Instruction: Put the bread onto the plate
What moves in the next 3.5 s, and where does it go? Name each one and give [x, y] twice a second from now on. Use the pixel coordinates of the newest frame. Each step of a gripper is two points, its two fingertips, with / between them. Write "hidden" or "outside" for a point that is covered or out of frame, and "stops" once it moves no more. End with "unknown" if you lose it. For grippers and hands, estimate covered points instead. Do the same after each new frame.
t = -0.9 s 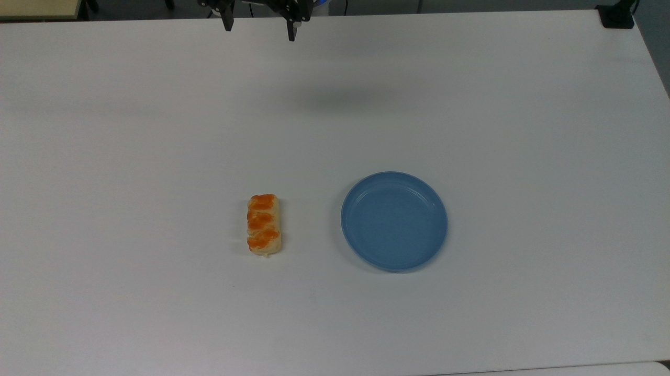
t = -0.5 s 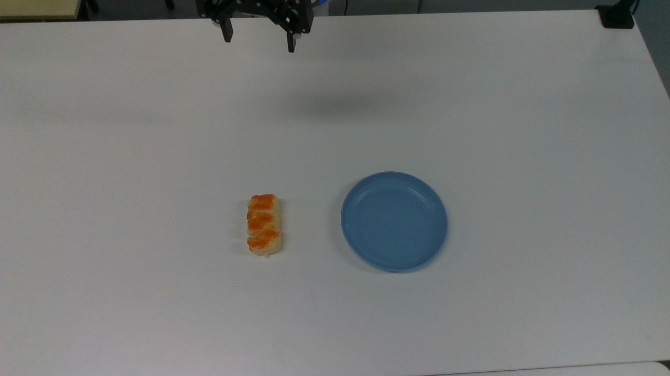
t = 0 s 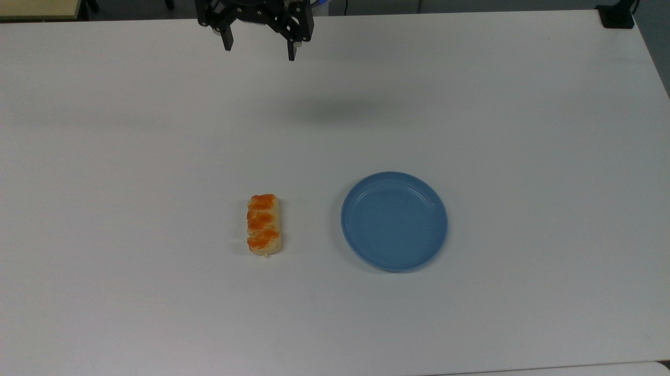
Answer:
toasted bread loaf: [264, 225] [264, 225] [264, 225] [264, 225] [282, 217] [354, 199] [384, 204] [380, 208]
robot gripper: [228, 50]/[292, 61] [224, 147]/[281, 157] [231, 201]/[278, 209] [245, 223]/[279, 228] [269, 215]/[293, 219] [339, 197]/[366, 200] [364, 202]/[403, 205] [356, 204]/[407, 208]

